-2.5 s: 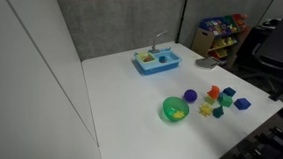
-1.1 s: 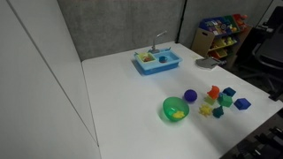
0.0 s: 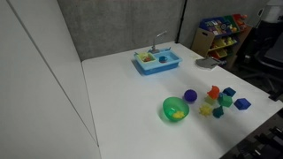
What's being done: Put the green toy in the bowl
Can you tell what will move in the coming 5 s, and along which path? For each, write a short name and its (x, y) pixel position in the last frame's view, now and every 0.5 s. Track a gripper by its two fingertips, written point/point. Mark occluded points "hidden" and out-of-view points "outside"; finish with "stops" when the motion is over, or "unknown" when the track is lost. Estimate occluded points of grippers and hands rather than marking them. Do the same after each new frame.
gripper: (260, 58)/(247, 63) (257, 63)/(245, 68) (255, 75)/(245, 79) (247, 86)/(239, 91) (239, 95)/(232, 102) (236, 97)/(230, 104) (231, 99)/(226, 107) (227, 103)/(223, 112) (225, 109)/(222, 117) (223, 111)/(223, 114) (225, 110)/(225, 111)

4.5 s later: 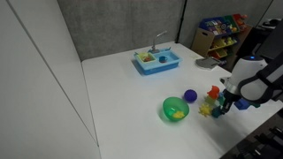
dark green toy: (217, 112) (217, 112) (217, 112) (217, 112) (217, 112) (215, 111) (213, 104) (210, 96) (204, 95) (192, 95) (182, 100)
yellow spiky star toy: (205, 110) (205, 110) (205, 110) (205, 110) (205, 110) (204, 110) (202, 110) (200, 110) stops
gripper: (223, 111)/(223, 114) (225, 110)/(224, 111) (228, 104)/(225, 111) (225, 103)/(222, 113) (220, 108)/(217, 115) (218, 109)/(216, 114) (216, 99)/(214, 103) (213, 93)/(211, 98) (210, 94)/(209, 99) (195, 93)/(194, 98) (181, 97)/(181, 103)

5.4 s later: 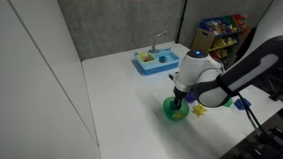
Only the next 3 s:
dark green toy: (174, 105) (171, 110) stops
gripper: (176, 102)/(175, 108) (173, 94)/(171, 106) (180, 80)/(176, 91) (196, 74)/(189, 83) (220, 74)/(211, 80) (249, 69)/(238, 75) (267, 56)/(252, 61)

